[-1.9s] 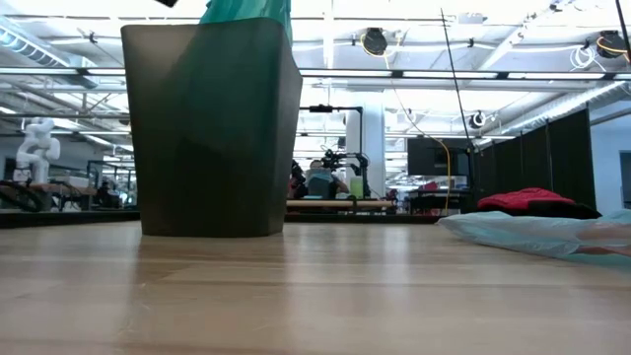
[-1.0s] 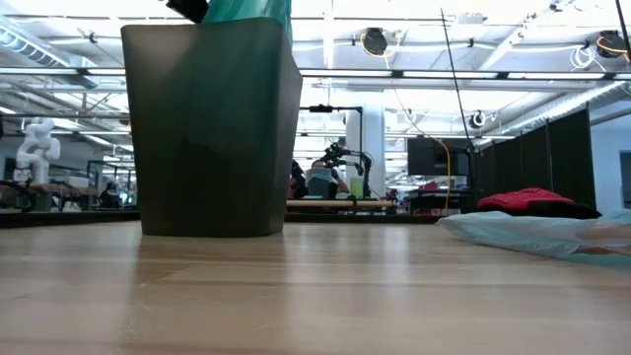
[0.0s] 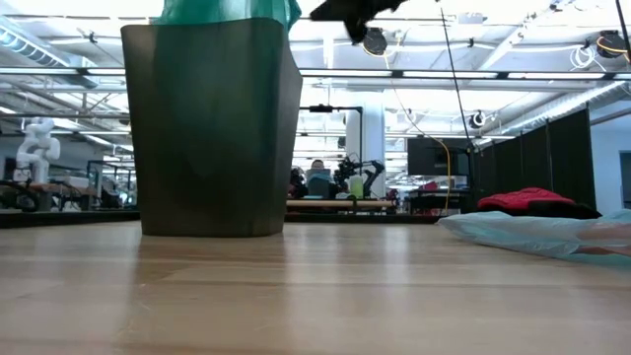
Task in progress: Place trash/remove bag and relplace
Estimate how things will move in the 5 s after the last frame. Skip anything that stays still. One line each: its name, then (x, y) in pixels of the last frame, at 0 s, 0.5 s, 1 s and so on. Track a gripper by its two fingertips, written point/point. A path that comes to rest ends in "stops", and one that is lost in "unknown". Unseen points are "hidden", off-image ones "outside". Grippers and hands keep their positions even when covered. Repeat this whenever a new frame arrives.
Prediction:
robot's right gripper: (312, 17)/(312, 17) (268, 54)/(268, 54) outside outside (295, 50)/(295, 51) outside outside outside outside outside outside

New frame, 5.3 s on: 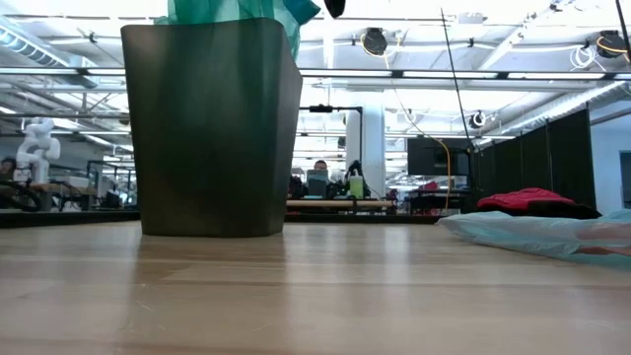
green trash bag: (225, 86) (225, 86) (225, 86) (224, 83) (222, 75) (220, 69) (219, 65) (217, 60) (218, 58) (221, 58) (225, 61)

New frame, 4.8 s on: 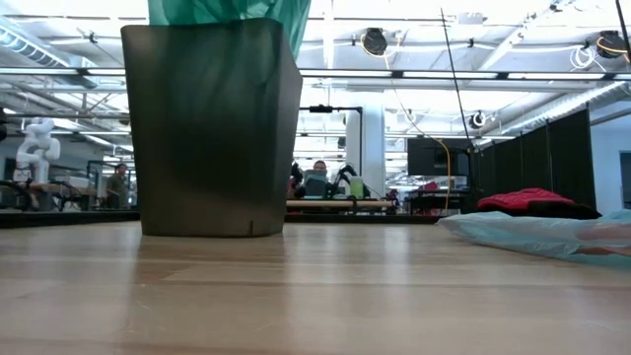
green trash bag: (224, 59) (228, 63) (230, 67) (230, 69) (221, 74) (221, 74) (222, 73) (224, 72) (225, 71) (228, 75) (231, 79)
robot's left gripper: outside (305, 11)/(305, 11) (299, 41)/(299, 41) (293, 24)/(293, 24) (274, 0)/(274, 0) (271, 5)/(271, 5) (271, 7)/(271, 7) (273, 5)/(273, 5) (278, 23)/(278, 23) (283, 45)/(283, 45) (285, 60)/(285, 60)

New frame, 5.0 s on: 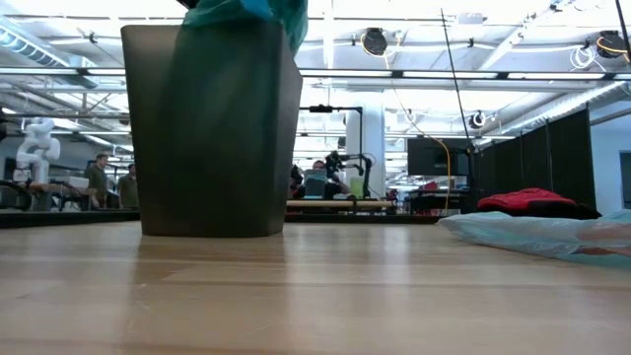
green trash bag: (231, 79) (231, 79) (233, 71) (229, 58) (231, 61) (235, 67) (237, 69) (231, 63) (218, 38) (200, 8) (185, 0)
robot's left gripper: (285, 60)/(285, 60) (287, 52)/(287, 52) (288, 33)/(288, 33) outside outside (272, 16)/(272, 13) (293, 55)/(294, 56) (272, 8)/(272, 8) outside outside outside

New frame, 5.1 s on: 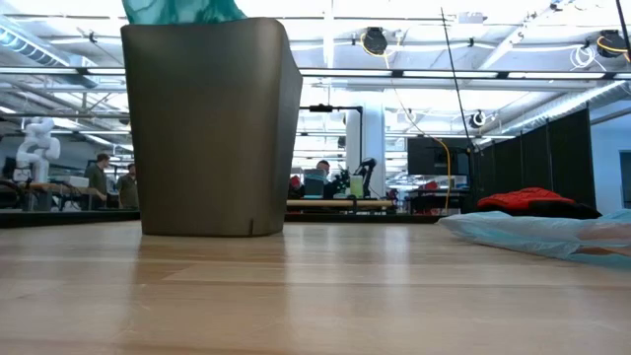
green trash bag: (183, 0) (196, 0) (191, 49) (184, 102) (178, 154) (154, 165) (146, 169) (149, 168) (148, 167) (144, 166) (142, 167)
robot's left gripper: outside outside (209, 12)/(209, 12) (196, 58)/(196, 58) (160, 108)/(160, 108) (136, 81)/(136, 81) (139, 93)/(139, 93) (147, 95)/(155, 98) (144, 68)/(152, 71) (133, 60)/(142, 63) (157, 88)/(160, 88)

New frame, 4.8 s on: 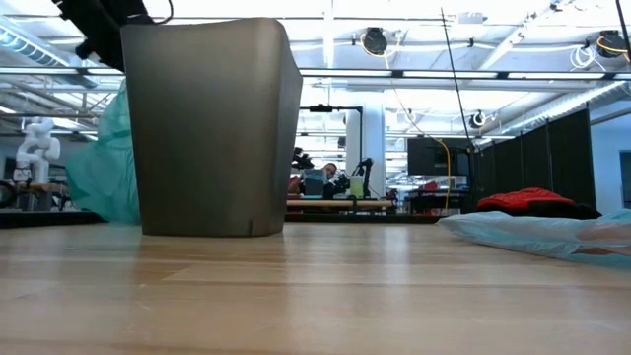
green trash bag: (141, 166) (143, 170) (146, 179) (143, 186) (141, 193) (142, 192) (145, 186) (148, 185) stops
dark gray trash bin: (212, 125) (212, 125) (212, 125) (212, 125) (212, 125) (212, 125) (212, 125) (237, 121) (268, 115) (304, 110) (321, 108)
robot's left gripper: (148, 83)/(155, 83) (183, 106)/(183, 106) (168, 155)/(168, 155) (156, 193)/(156, 193) (141, 213)/(141, 213) (165, 194)/(165, 194) (172, 149)/(172, 149) (177, 131)/(177, 131) (212, 100)/(212, 100) (244, 102)/(244, 102) (243, 115)/(243, 115)
robot's right gripper: outside outside outside outside outside outside outside (373, 28)/(373, 28) (394, 74)/(394, 74) (465, 108)/(465, 108) (505, 127)/(504, 135)

